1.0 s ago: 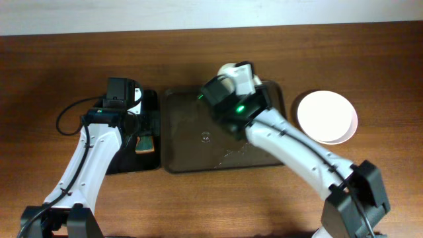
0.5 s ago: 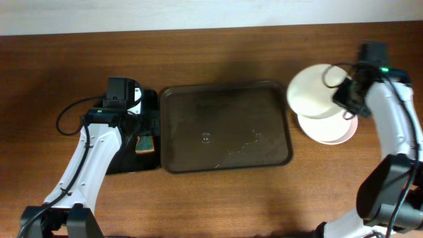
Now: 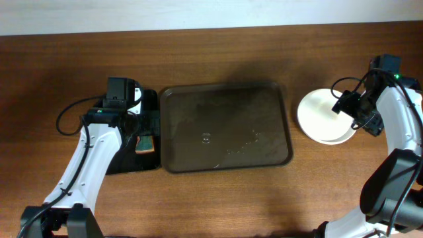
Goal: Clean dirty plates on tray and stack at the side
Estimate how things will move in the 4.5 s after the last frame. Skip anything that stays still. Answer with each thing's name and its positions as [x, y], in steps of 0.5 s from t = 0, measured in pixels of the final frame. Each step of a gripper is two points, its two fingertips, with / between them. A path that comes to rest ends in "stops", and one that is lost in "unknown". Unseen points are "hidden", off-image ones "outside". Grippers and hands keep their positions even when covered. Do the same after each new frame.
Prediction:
robot's left gripper: [121, 124]/[153, 122] [103, 136]/[135, 128] [91, 154]/[129, 147] [89, 155]/[128, 148] [90, 156]/[128, 149] [90, 156]/[128, 149] [90, 156]/[128, 149] [89, 150]/[127, 145] [99, 152]/[136, 150] [99, 152]/[136, 150]
robot's right gripper: [338, 112]/[365, 128] [292, 110]/[320, 116] [303, 136]/[337, 136] [300, 135]/[333, 137] [301, 139]/[340, 131] [295, 146]/[330, 140] stops

